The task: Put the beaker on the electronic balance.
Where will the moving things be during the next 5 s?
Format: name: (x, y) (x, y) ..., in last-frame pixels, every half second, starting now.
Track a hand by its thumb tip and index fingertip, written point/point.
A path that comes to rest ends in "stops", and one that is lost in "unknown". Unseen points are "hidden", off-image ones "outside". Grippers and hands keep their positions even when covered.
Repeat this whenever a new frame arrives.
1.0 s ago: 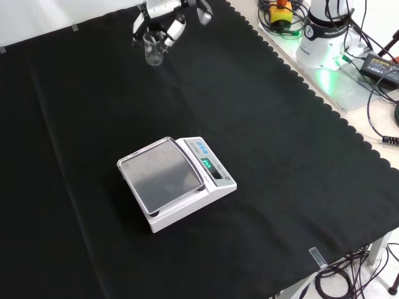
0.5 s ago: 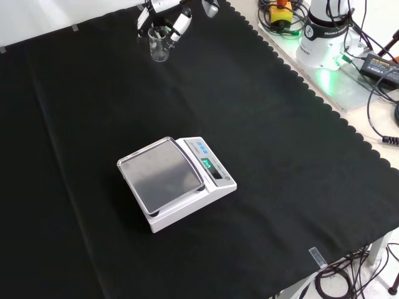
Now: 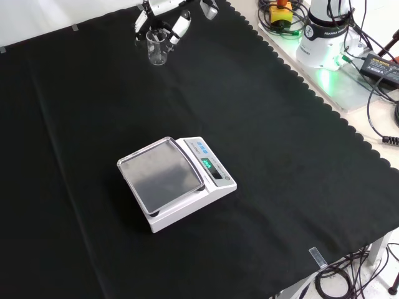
clear glass beaker: (157, 47) (153, 53) (148, 74) (145, 104) (153, 123) (158, 139) (161, 145) (160, 153) (160, 161) (159, 164) (158, 165)
robot hand: (168, 48)/(140, 44) (164, 55)/(136, 50) (160, 76)/(130, 73) (159, 105)/(128, 106) (166, 123)/(136, 127) (172, 139)/(142, 145) (175, 145)/(145, 152) (174, 152)/(144, 159) (173, 159)/(143, 166) (172, 164)/(143, 170) (170, 167)/(141, 173)

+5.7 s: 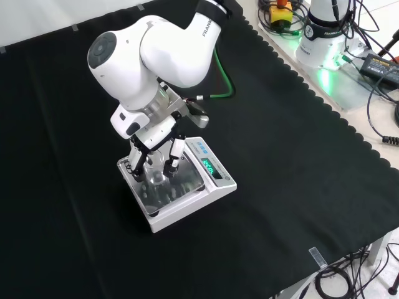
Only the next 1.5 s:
robot hand: (168, 173)/(140, 178) (173, 176)/(135, 179) (176, 169)/(130, 170) (183, 143)/(132, 140)

